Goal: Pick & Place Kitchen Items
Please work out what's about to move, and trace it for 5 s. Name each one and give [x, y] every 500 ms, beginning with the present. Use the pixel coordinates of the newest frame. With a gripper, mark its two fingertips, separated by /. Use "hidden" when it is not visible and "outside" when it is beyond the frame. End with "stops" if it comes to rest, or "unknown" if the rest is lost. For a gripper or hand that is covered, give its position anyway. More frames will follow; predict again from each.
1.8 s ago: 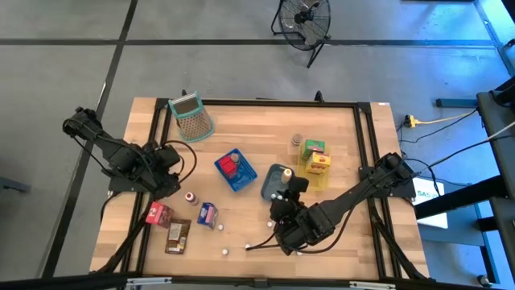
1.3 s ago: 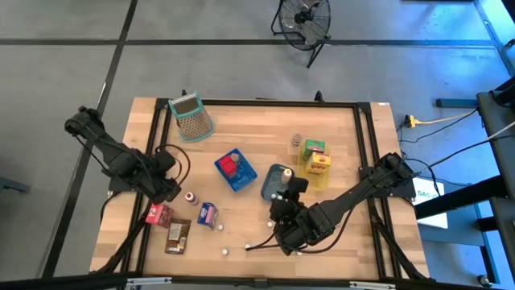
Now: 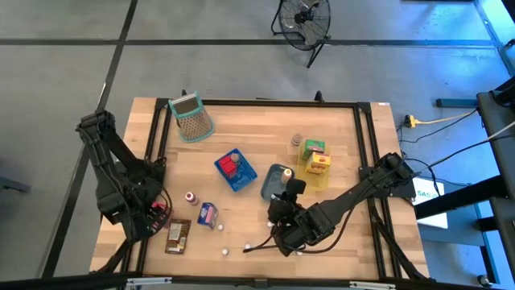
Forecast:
robot's left gripper: [145, 202]/[157, 211] [149, 205]/[160, 214] [150, 200]/[161, 210] [159, 196]/[169, 207] [160, 198]/[169, 209] [157, 194]/[168, 205] [153, 194]/[166, 209] [146, 200]/[163, 211] [149, 208]/[166, 219] stops

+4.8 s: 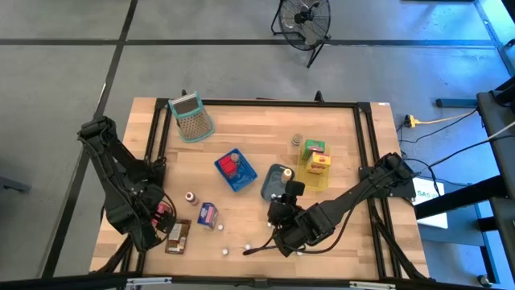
robot's left gripper: [146, 207]/[163, 216] [147, 207]/[165, 217] [148, 206]/[165, 216] [147, 207]/[164, 217] [147, 206]/[164, 216] [148, 204]/[165, 214] [151, 208]/[168, 218] [153, 209]/[166, 217] [154, 210]/[164, 217] [151, 208]/[159, 215] [155, 202]/[162, 212]
robot's right gripper: [273, 204]/[275, 197] [273, 205]/[275, 198] [273, 207]/[275, 200] [273, 207]/[275, 200] [273, 207]/[275, 200] [273, 208]/[275, 201] [273, 209]/[275, 202] [272, 209]/[274, 202] [272, 209]/[274, 202] [272, 208]/[274, 201] [265, 198]/[267, 191]

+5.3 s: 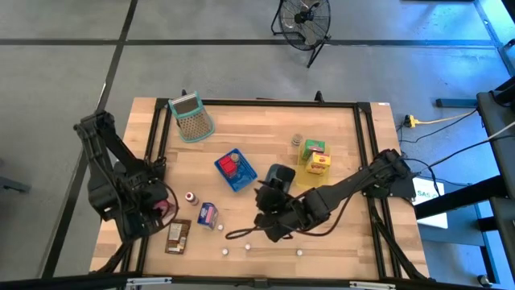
red carton: [161, 210] [176, 201] [191, 193] [200, 189] [210, 186] [220, 182] stops
robot's left gripper: [159, 199]/[163, 210] [171, 187]/[173, 199] [188, 186]/[187, 198] [206, 177]/[204, 190] [215, 173]/[213, 185] stops
robot's right gripper: [255, 188]/[258, 181] [231, 205]/[232, 196] [225, 199]/[228, 181] [219, 191]/[222, 172] [221, 189]/[222, 171] [219, 192]/[221, 173] [221, 194]/[222, 175] [224, 192]/[227, 170] [224, 196]/[226, 173] [225, 201]/[226, 174] [221, 204]/[224, 177]

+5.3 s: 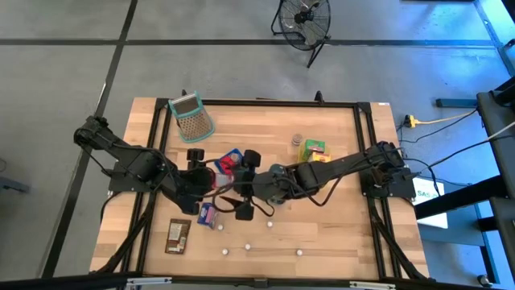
red carton: [220, 181] [223, 183] [224, 183] [224, 182] [224, 182] [224, 182] [226, 182] [231, 184] [236, 185] [247, 185] [279, 179]
robot's right gripper: [221, 196]/[225, 169] [219, 195]/[222, 168] [217, 194]/[219, 167] [215, 190]/[216, 168] [216, 191]/[216, 172] [216, 190]/[216, 176] [216, 189]/[216, 177] [217, 190]/[217, 177] [224, 189]/[225, 177] [250, 194]/[251, 182] [288, 184]/[291, 173]

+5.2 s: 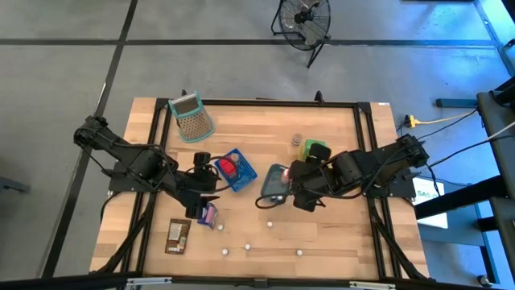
red carton: [291, 177] [316, 170] [340, 163] [356, 164] [321, 167] [317, 169] [313, 170] stops
robot's left gripper: [222, 180]/[220, 196] [222, 180]/[220, 196] [227, 177]/[226, 193] [231, 168]/[231, 183] stops
robot's right gripper: [297, 181]/[301, 170] [307, 184]/[310, 173] [341, 166]/[342, 154] [352, 160]/[355, 152] [321, 169]/[323, 159] [317, 173]/[319, 163] stops

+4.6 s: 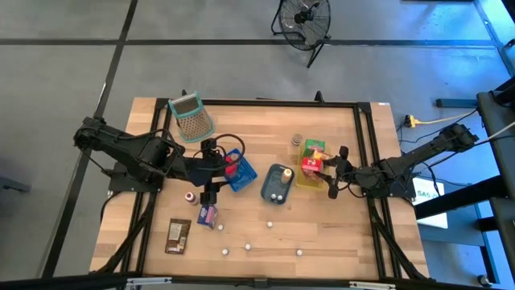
robot's left gripper: [231, 166]/[232, 181] [231, 166]/[232, 181] [231, 166]/[232, 181] [231, 166]/[232, 181] [231, 166]/[232, 181] [231, 166]/[232, 181] [231, 164]/[232, 180] [226, 164]/[227, 180] [226, 177]/[226, 193] stops
robot's right gripper: [314, 171]/[317, 162] [314, 171]/[317, 162] [313, 169]/[317, 159] [313, 171]/[316, 161] [313, 171]/[316, 160] [312, 169]/[316, 157] [314, 167]/[317, 154] [314, 186]/[312, 170] [308, 202]/[304, 186] [304, 230]/[298, 214] [297, 237]/[293, 222]

